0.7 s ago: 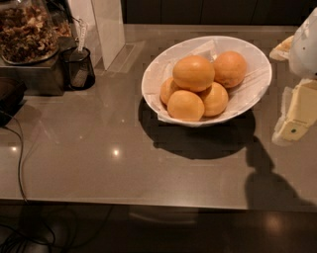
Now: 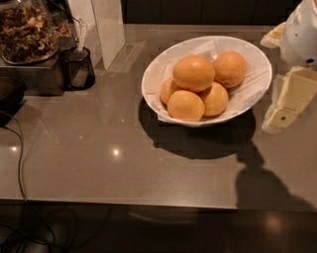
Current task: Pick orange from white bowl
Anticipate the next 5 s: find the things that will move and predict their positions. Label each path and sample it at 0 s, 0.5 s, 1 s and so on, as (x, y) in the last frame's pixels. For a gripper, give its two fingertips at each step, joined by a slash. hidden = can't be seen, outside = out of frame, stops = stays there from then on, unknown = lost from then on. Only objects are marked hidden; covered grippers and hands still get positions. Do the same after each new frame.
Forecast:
robot gripper: (269, 129)/(263, 43) (244, 105)/(234, 25) (237, 96)/(227, 16) (228, 93)/(220, 18) (218, 88)/(212, 26) (211, 85)/(204, 33) (209, 86)/(201, 33) (207, 88)/(199, 42) (205, 89)/(198, 51) (204, 90)/(198, 58) (202, 88)/(197, 58)

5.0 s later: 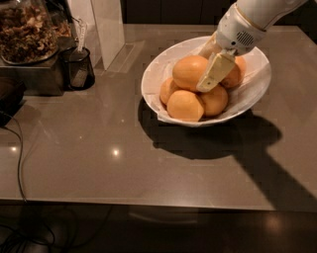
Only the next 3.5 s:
orange: (194, 73) (193, 73) (192, 73) (192, 73) (192, 73) (191, 69) (195, 64) (199, 60)
robot gripper: (202, 88)/(197, 58) (199, 87)/(195, 57) (197, 87)/(193, 57) (196, 87)/(192, 57) (195, 87)/(191, 57) (194, 85)/(191, 54) (199, 82)/(195, 47) (204, 79)/(200, 42)

